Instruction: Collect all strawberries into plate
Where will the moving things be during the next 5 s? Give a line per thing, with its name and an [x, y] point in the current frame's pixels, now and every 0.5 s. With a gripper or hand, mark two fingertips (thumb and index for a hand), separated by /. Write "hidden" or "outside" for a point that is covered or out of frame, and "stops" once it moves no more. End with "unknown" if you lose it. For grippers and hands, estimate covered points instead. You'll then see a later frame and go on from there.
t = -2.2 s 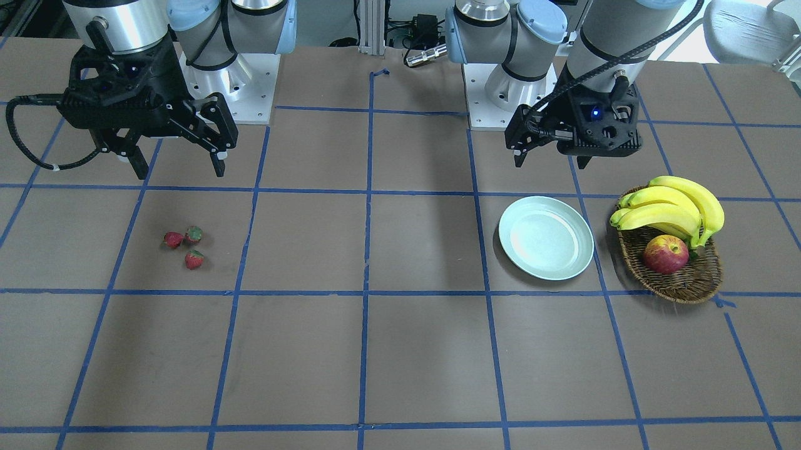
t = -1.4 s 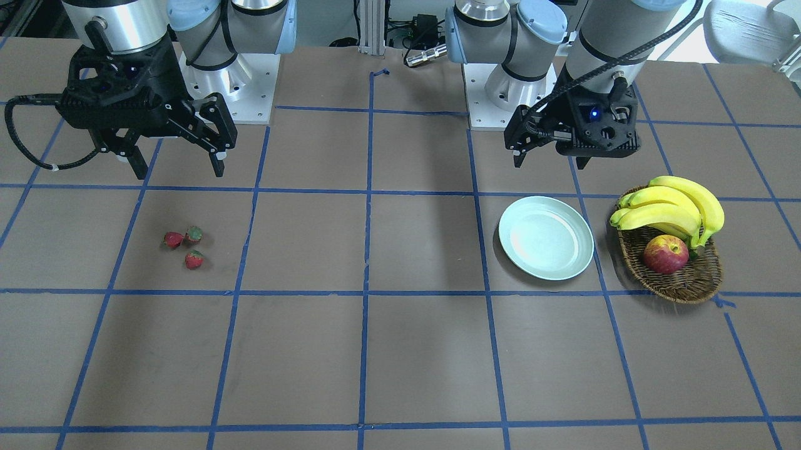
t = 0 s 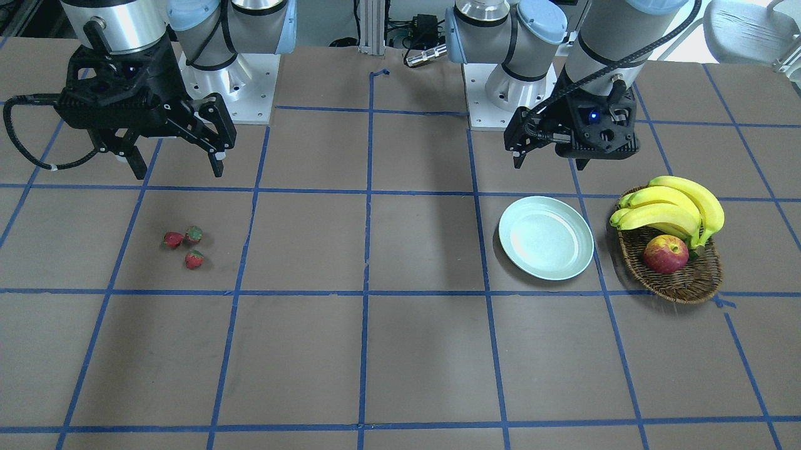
robot's right gripper: [217, 174]/[147, 176] [217, 174]/[147, 176] [213, 193]/[146, 194] [203, 222]/[146, 226] [207, 248]/[157, 253] [213, 261]/[174, 264] [207, 261]/[181, 263] [205, 263]/[188, 264] [257, 265]/[240, 265] [348, 272]/[332, 270] [389, 278]/[374, 276]

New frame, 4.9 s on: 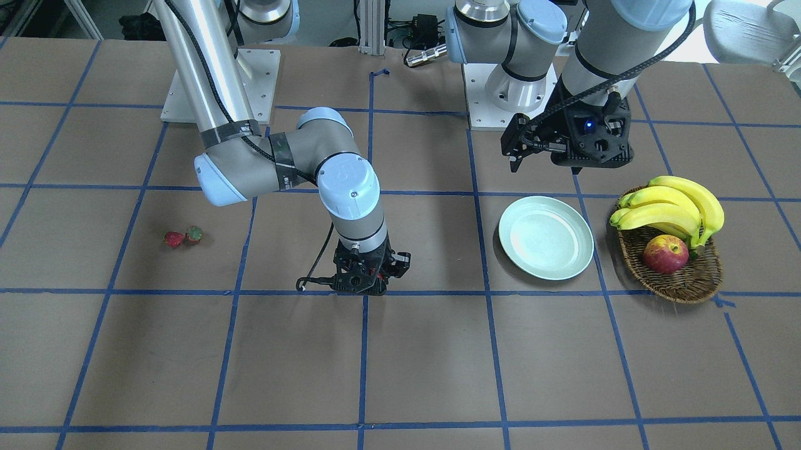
robot's right gripper: [386, 278]/[370, 277] [391, 275]/[371, 273] [373, 271]/[329, 268] [274, 256]/[227, 253] [208, 250]/[162, 251] [195, 247]/[151, 242] [199, 250]/[159, 242] [188, 249]/[150, 242] [180, 245]/[145, 237] [183, 244]/[152, 237] [177, 242]/[162, 238]

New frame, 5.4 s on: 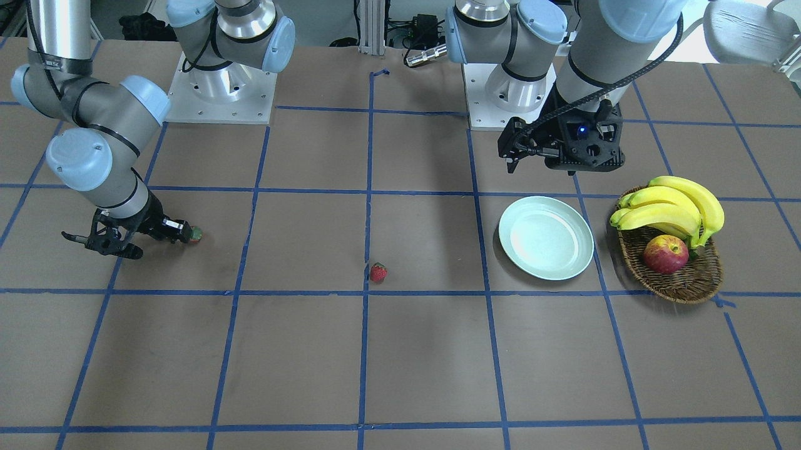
robot's right gripper: [178, 240]/[163, 237] [174, 247]/[158, 244] [218, 249]/[203, 246] [317, 243]/[303, 239] [385, 250]/[371, 245] [417, 254]/[403, 249] [420, 252]/[407, 247] [427, 253]/[400, 243] [404, 263]/[363, 247] [299, 257]/[254, 245] [213, 250]/[168, 246]

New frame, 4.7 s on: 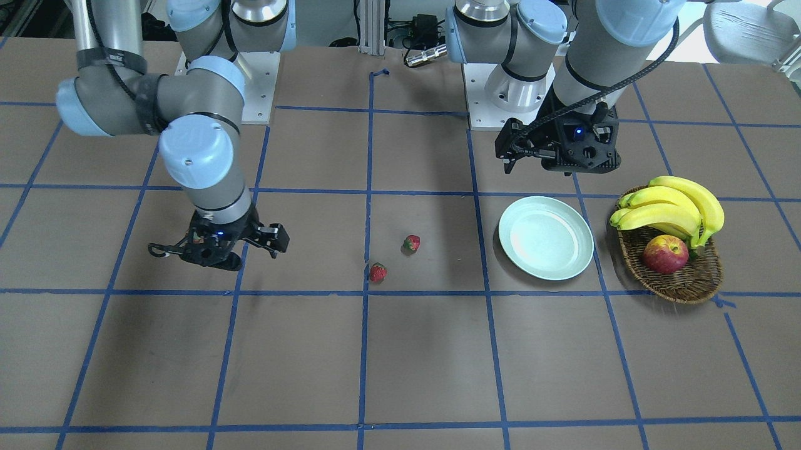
strawberry with green leafy top: hidden hidden hidden hidden [200, 235] [263, 239] [338, 240] [422, 238] hidden hidden hidden
robot's right gripper: [253, 253]/[208, 246] [206, 244]/[162, 242] [211, 237]/[169, 239] [203, 239]/[184, 240] [225, 242]/[210, 242] [299, 246]/[284, 243] [372, 245]/[358, 241] [431, 239]/[417, 236] [450, 244]/[436, 242] [450, 247]/[433, 244] [454, 245]/[413, 239]

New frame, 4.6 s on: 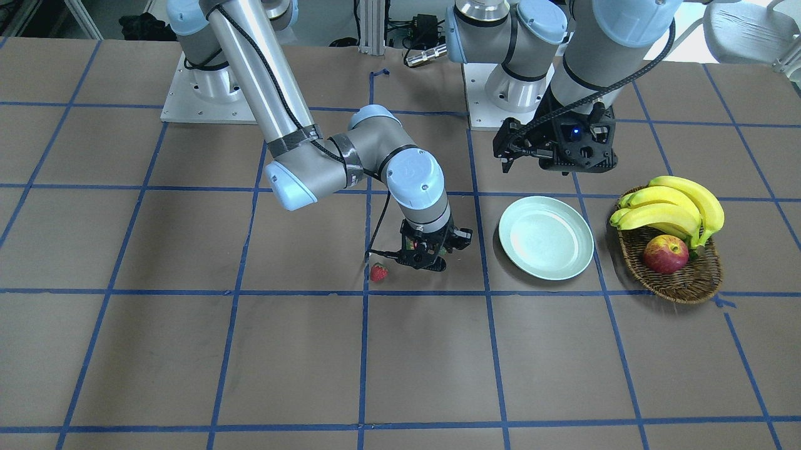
robot's left gripper: [560, 172]/[507, 170] [560, 171]/[506, 169] [560, 173]/[507, 171] [542, 182]/[492, 182] [509, 207]/[463, 207] [490, 222]/[449, 227] [476, 230]/[437, 237] [469, 236]/[433, 243] [455, 242]/[442, 245] [477, 250]/[462, 252] [522, 249]/[506, 250]
robot's right gripper: [452, 247]/[432, 244] [451, 244]/[408, 239] [379, 237]/[331, 236] [283, 196]/[227, 197] [250, 166]/[185, 165] [244, 174]/[174, 174] [241, 174]/[172, 173] [235, 153]/[164, 152] [222, 165]/[150, 162] stops

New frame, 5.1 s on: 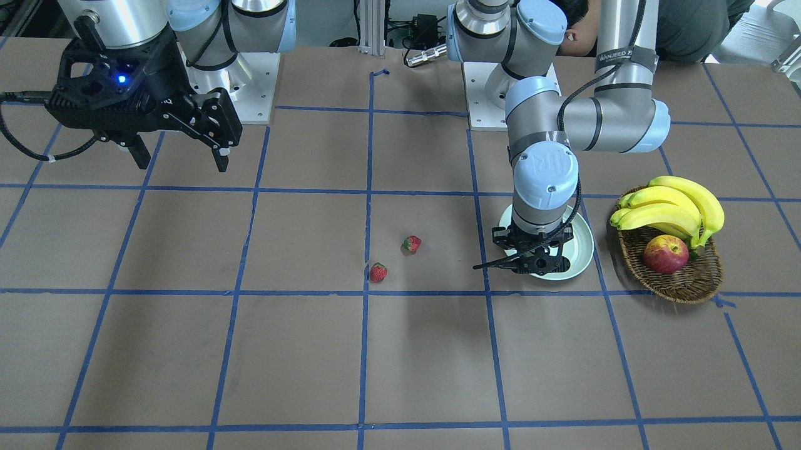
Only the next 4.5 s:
red strawberry: [412, 244] [412, 244] [412, 244] [412, 244] [412, 244] [412, 244] [412, 244] [416, 245] [422, 247] [428, 250]
strawberry with green leafy top: hidden hidden [571, 254] [571, 245] [571, 229] stops
human hand on the left: outside outside [606, 51]/[597, 56] [632, 45]/[622, 50] [677, 34]/[667, 39] outside outside outside outside outside
robot's left gripper: [534, 249]/[518, 249] [562, 247]/[546, 248] [574, 246]/[558, 246] [585, 243]/[553, 244] [526, 234]/[482, 239] [458, 220]/[421, 238] [435, 220]/[403, 243] [431, 231]/[401, 254] [416, 234]/[397, 249] [428, 242]/[414, 250]

